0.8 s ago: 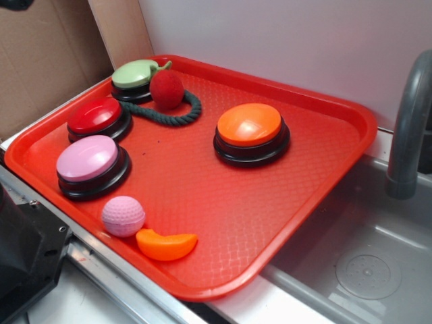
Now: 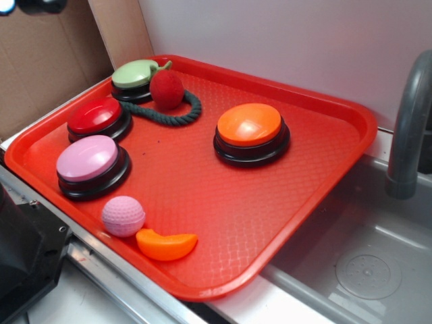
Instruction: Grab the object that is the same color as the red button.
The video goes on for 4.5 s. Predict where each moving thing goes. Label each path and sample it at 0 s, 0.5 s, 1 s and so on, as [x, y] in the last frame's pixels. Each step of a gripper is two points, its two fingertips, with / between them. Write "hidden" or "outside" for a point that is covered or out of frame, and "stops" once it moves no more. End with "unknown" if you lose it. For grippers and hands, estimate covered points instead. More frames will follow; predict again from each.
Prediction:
red plush fruit with green stem: [166, 88] [166, 88] [166, 88] [166, 88] [166, 88] [166, 88] [167, 88] [163, 85] [145, 77] [148, 75]
robot's right gripper: [7, 17]/[49, 15] [49, 39]/[106, 29] [89, 46]/[145, 31] [119, 73]/[168, 57] [129, 88]/[173, 74] [140, 94]/[182, 82] [148, 98]/[185, 89] [153, 98]/[179, 92] [135, 87]/[163, 85] [137, 82]/[166, 90]

